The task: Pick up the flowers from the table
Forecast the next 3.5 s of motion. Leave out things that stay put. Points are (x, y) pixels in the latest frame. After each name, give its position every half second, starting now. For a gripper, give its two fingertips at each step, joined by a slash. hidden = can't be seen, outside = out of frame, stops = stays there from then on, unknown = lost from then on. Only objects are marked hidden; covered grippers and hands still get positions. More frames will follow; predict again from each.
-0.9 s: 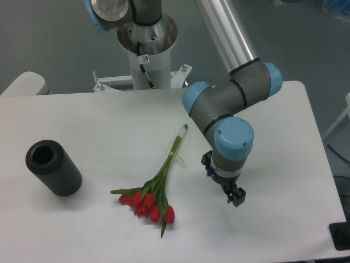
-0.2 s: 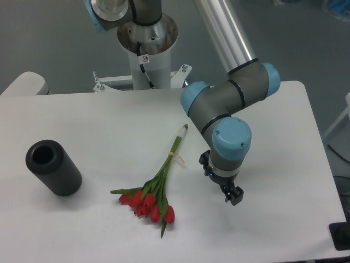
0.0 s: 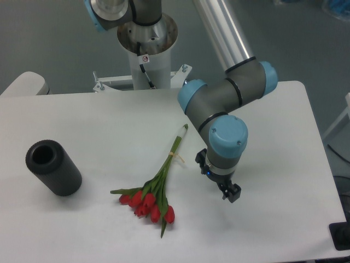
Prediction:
red tulip bouquet: (154, 190) (154, 190) (154, 190) (154, 190) (154, 189) (157, 192) (173, 195) (196, 198)
gripper: (225, 197)/(206, 174) (209, 184)/(188, 163) (185, 179)/(162, 162) (175, 184)/(151, 171) (166, 183)/(156, 177) (165, 183)/(164, 182) (179, 188)/(178, 187) (204, 188)/(204, 188)

